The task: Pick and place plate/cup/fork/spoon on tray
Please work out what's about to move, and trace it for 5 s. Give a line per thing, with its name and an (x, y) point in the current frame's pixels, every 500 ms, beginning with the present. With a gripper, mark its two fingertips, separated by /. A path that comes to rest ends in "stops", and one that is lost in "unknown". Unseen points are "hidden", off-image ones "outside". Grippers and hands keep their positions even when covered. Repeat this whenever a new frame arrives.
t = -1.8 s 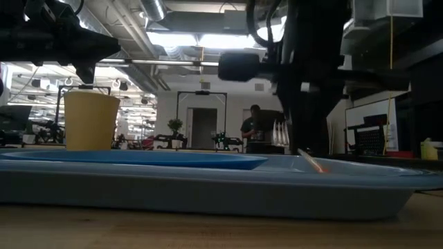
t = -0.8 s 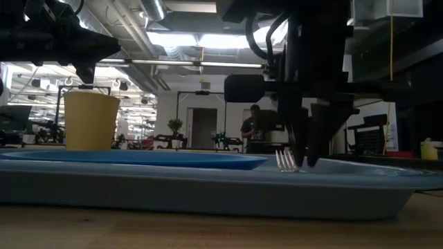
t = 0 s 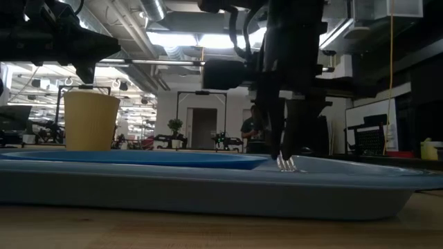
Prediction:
blue plate: (134, 159) (121, 159) (110, 159) (105, 158) stops
robot's right gripper: (257, 158)/(265, 158) (239, 165)/(247, 165) (224, 159)/(232, 160) (232, 160)/(238, 161) (281, 130)/(287, 129) (388, 144)/(403, 137) (414, 172)/(428, 160) (400, 191)/(416, 191) (381, 205)/(394, 200) (382, 210)/(389, 208) (354, 140)/(355, 140)

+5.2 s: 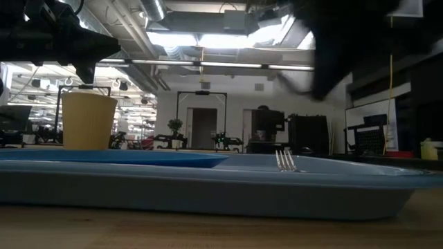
silver spoon: (299, 89) (256, 146) (260, 159) stops
robot's right gripper: (299, 118)/(299, 118) (240, 154)/(240, 154) (248, 173)/(249, 173) (250, 172)/(252, 172) (249, 171)/(252, 172) stops

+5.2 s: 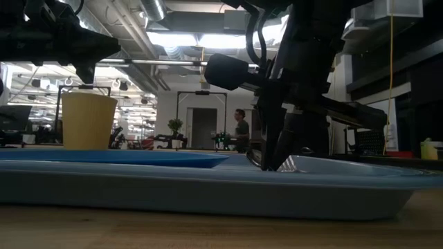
robot's right gripper: (247, 169)/(251, 170) (248, 169)/(251, 170) (248, 169)/(251, 170) (248, 169)/(251, 170) (241, 167)/(254, 171) (239, 155)/(252, 160) (235, 127)/(248, 132) (248, 113)/(257, 115) (267, 88)/(273, 88) (284, 109)/(288, 111) (297, 101)/(297, 103)

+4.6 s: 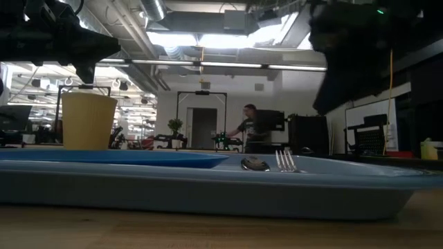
robot's right gripper: (291, 113)/(295, 115) (294, 97)/(294, 98) (304, 79)/(300, 82) (318, 84)/(312, 85) (336, 85)/(329, 86) (346, 60)/(338, 61) stops

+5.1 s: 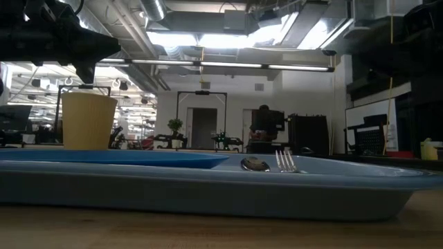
robot's left gripper: (119, 47)/(118, 43) (119, 47)/(118, 43) (119, 47)/(118, 43) (119, 47)/(118, 43) (119, 47)/(118, 43) (110, 38)/(106, 36) (106, 57)/(102, 57) (111, 61)/(108, 60) stops

